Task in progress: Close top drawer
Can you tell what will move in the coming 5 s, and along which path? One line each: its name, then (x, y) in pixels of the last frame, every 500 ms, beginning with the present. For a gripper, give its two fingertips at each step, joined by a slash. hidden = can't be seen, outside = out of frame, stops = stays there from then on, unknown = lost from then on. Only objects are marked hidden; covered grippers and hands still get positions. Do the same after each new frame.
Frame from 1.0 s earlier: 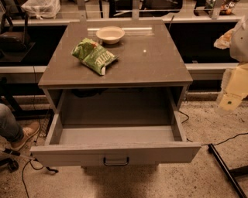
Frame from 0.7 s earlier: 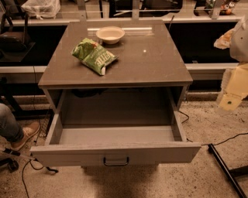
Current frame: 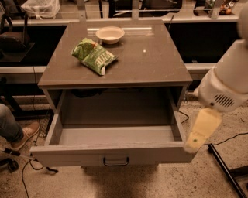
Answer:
gray drawer with black handle: (116, 129) (116, 129) (116, 129) (116, 129) (116, 129) (116, 122) (116, 121) (116, 120) (116, 116) (115, 111) (115, 107)
robot gripper with yellow fingers: (190, 152)/(186, 145) (177, 173)/(174, 165) (169, 175)/(166, 167) (161, 171)/(158, 164) (151, 169)/(147, 162) (137, 161)/(134, 154) (143, 157)/(139, 151) (150, 150)/(146, 144) (155, 141)/(152, 135) (152, 133)/(149, 126) (148, 122)/(145, 115)

